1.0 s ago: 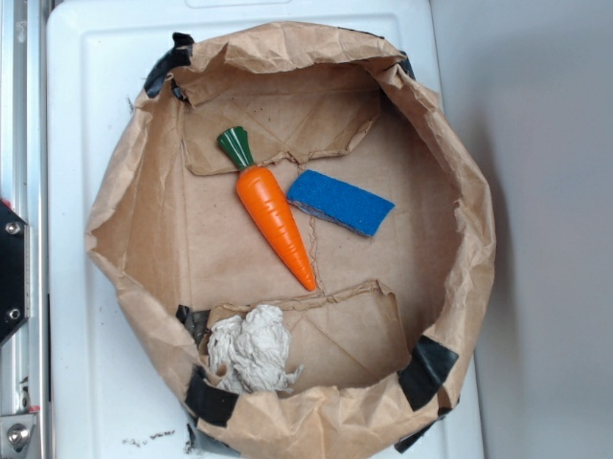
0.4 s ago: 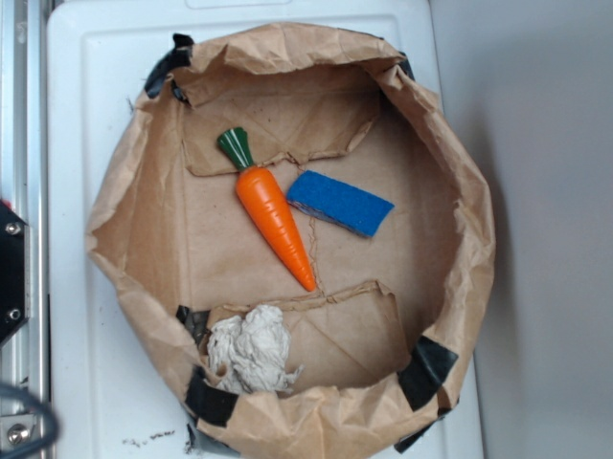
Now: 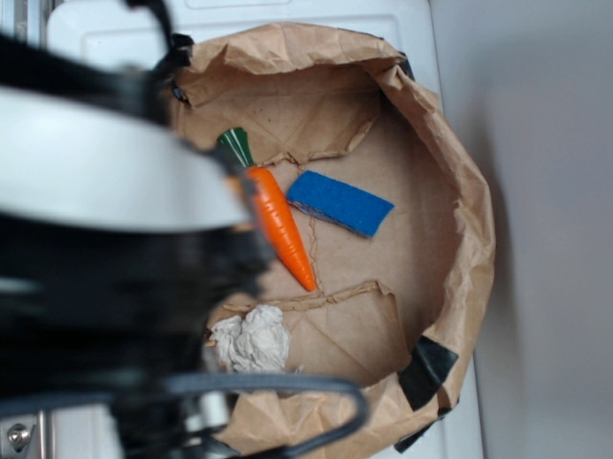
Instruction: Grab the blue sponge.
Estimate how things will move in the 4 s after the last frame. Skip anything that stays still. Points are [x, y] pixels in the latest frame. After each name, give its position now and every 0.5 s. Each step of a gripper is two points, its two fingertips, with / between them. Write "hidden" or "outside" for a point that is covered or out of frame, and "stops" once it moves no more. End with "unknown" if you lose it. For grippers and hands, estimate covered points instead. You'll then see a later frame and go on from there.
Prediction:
blue sponge: [340, 204] hidden hidden hidden [340, 204] [340, 204] hidden hidden [282, 216]
orange toy carrot: [268, 210] [268, 210] [268, 210] [268, 210] [268, 210] [268, 210] [268, 210] [256, 219] [224, 214]
robot's right gripper: [190, 246]/[216, 403] [297, 213]/[266, 341] [304, 197]/[264, 317] [331, 189]/[301, 291] [367, 200]/[344, 290] [369, 202]/[349, 286] [352, 198]/[332, 275] [337, 214]/[320, 271] [314, 210]/[293, 277]

